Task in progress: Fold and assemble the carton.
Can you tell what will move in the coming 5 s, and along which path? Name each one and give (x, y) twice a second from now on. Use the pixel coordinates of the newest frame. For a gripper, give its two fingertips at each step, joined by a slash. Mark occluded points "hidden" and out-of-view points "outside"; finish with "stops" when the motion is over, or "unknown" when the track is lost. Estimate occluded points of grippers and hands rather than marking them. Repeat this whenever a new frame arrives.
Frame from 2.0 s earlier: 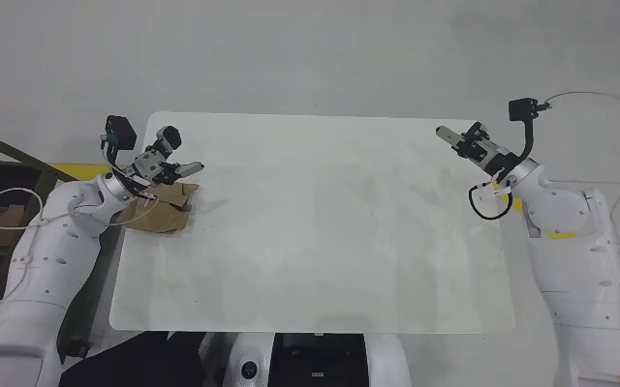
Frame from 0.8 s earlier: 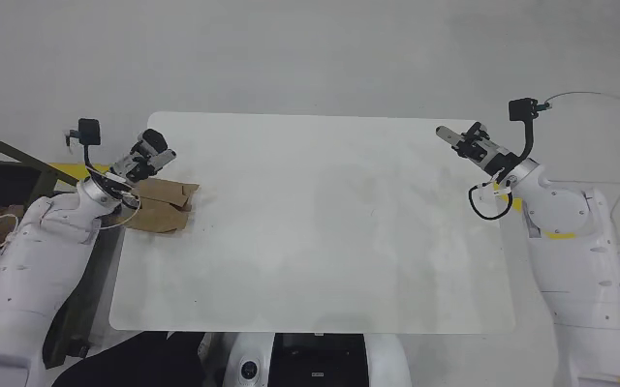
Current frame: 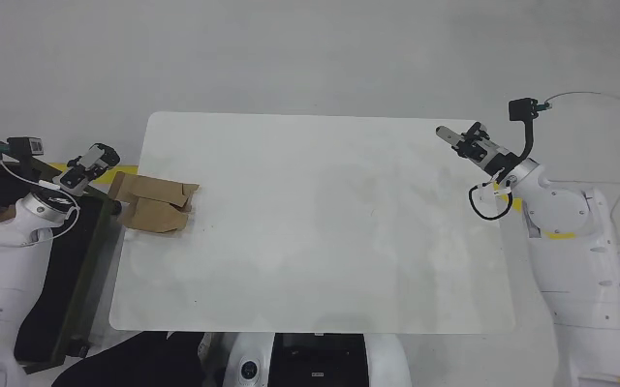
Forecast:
brown cardboard carton: (155, 202) (155, 202) (155, 202) (155, 202) (155, 202) (155, 202) (157, 199) (168, 180) (179, 162) (206, 156) (257, 171)
robot's left gripper: (112, 149)/(100, 149) (114, 149)/(99, 143) (56, 161)/(50, 143) (63, 164)/(81, 145) (86, 184)/(113, 169) (100, 193)/(128, 179) (116, 188)/(131, 179) (118, 167)/(118, 167) (118, 131)/(118, 131) (167, 113)/(167, 113) (231, 132)/(231, 132)

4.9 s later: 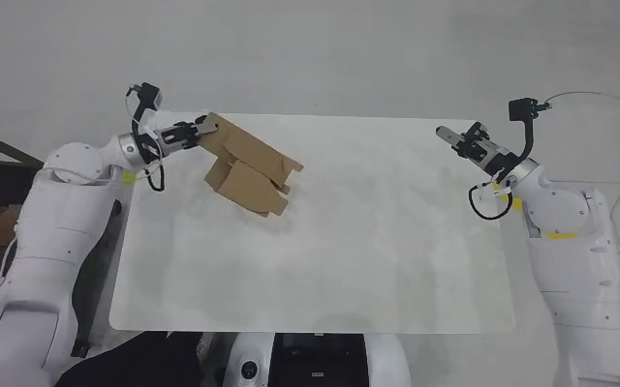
brown cardboard carton: (249, 165) (288, 194) (303, 208) (302, 208) (301, 208) (310, 228) (320, 227) (322, 229) (324, 223) (342, 182) (356, 147)
robot's left gripper: (218, 126)/(218, 126) (267, 149)/(267, 149) (289, 161)/(289, 161) (289, 161)/(289, 161) (288, 162)/(288, 162) (307, 177)/(307, 177) (321, 175)/(321, 175) (327, 176)/(327, 176) (322, 169)/(325, 166) (288, 140)/(272, 132) (296, 156)/(287, 141)
robot's right gripper: (437, 131)/(463, 128) (437, 131)/(463, 128) (437, 131)/(463, 128) (437, 131)/(463, 128) (410, 163)/(428, 155) (372, 212)/(369, 203) (348, 231)/(344, 222) (337, 234)/(336, 227) (333, 236)/(333, 235) (353, 190)/(353, 190) (359, 156)/(359, 156)

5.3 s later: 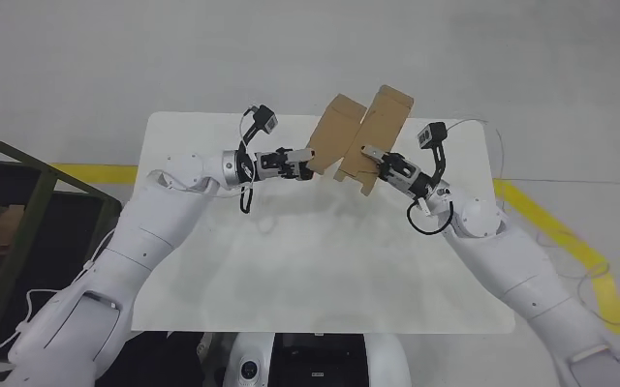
brown cardboard carton: (359, 135) (362, 137) (362, 137) (357, 151) (347, 176) (338, 201) (337, 208) (336, 208) (329, 196) (330, 210) (331, 213)
robot's left gripper: (313, 167)/(312, 153) (324, 164)/(329, 152) (336, 156)/(338, 152) (328, 146)/(328, 146) (302, 173)/(302, 173) (304, 203)/(304, 202) (306, 210)/(306, 210) (306, 210)/(306, 210) (301, 199)/(301, 199) (300, 211)/(300, 211) (303, 213)/(304, 213)
robot's right gripper: (362, 147)/(362, 147) (361, 150)/(360, 150) (364, 146)/(364, 147) (394, 133)/(382, 147) (410, 167)/(399, 171) (386, 192)/(383, 190) (377, 200)/(374, 195) (377, 200)/(374, 195) (377, 200)/(374, 195) (379, 195)/(377, 192) (367, 211)/(363, 207)

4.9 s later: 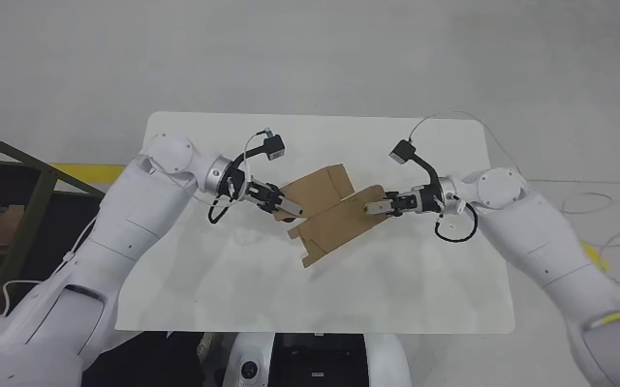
brown cardboard carton: (330, 213) (333, 214) (337, 209) (341, 196) stops
robot's left gripper: (303, 213)/(303, 213) (304, 213)/(304, 213) (300, 202)/(301, 198) (292, 186)/(281, 169) (286, 171)/(283, 158) (295, 179)/(292, 162) (300, 179)/(289, 162) (306, 180)/(300, 163) (307, 180)/(305, 166) (310, 174)/(311, 171) (311, 174)/(311, 173)
robot's right gripper: (368, 210)/(365, 206) (360, 215)/(359, 214) (364, 212)/(363, 212) (364, 209)/(364, 209) (361, 201)/(361, 201) (362, 211)/(362, 211) (362, 210)/(362, 210) (357, 212)/(357, 212) (355, 212)/(356, 212) (359, 209)/(359, 209) (366, 199)/(370, 201)

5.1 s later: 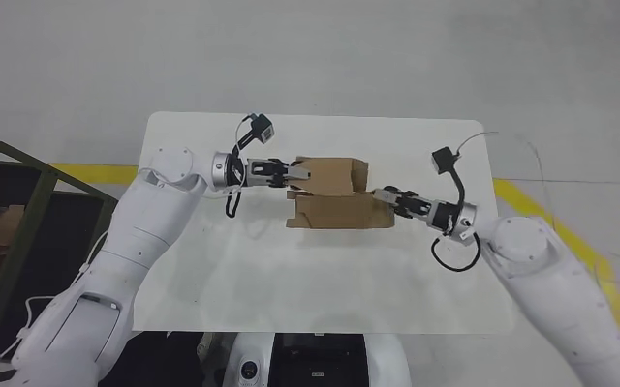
brown cardboard carton: (338, 194) (334, 201) (336, 205) (337, 205) (339, 203) (341, 202) (343, 201) (342, 201) (339, 206) stops
robot's left gripper: (311, 175)/(311, 175) (314, 183)/(314, 183) (319, 188)/(319, 188) (320, 188)/(320, 188) (320, 188)/(320, 188) (318, 188)/(318, 187) (317, 190)/(317, 185) (317, 195)/(314, 190) (327, 199)/(328, 196) (329, 198)/(333, 196) (312, 190)/(312, 186)
robot's right gripper: (373, 192)/(378, 196) (399, 198)/(378, 194) (383, 199)/(356, 195) (374, 185)/(346, 192) (358, 185)/(343, 191) (341, 190)/(340, 191) (342, 190)/(341, 190) (338, 190)/(338, 190) (333, 197)/(333, 197) (332, 198)/(332, 198) (348, 189)/(348, 189)

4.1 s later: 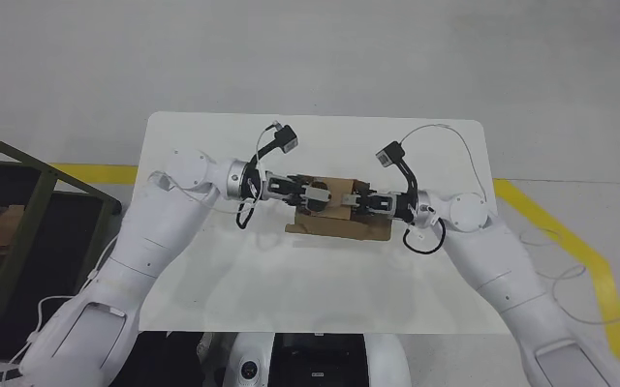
brown cardboard carton: (338, 207) (339, 209) (341, 211) (340, 213) (332, 221) (330, 223) (331, 221) (343, 204) (345, 200) (349, 194) (353, 188)
robot's left gripper: (328, 199)/(331, 197) (326, 194)/(328, 193) (311, 189)/(311, 184) (316, 182)/(317, 177) (313, 175)/(314, 170) (320, 178)/(321, 173) (318, 177)/(318, 171) (309, 183)/(309, 177) (311, 180)/(304, 173) (318, 187)/(313, 178) (322, 198)/(314, 189)
robot's right gripper: (332, 198)/(332, 198) (335, 195)/(335, 195) (346, 192)/(346, 192) (336, 207)/(336, 207) (329, 215)/(329, 215) (322, 220)/(322, 220) (327, 213)/(327, 213) (340, 195)/(340, 195) (342, 191)/(342, 191) (341, 191)/(341, 191) (350, 176)/(349, 176)

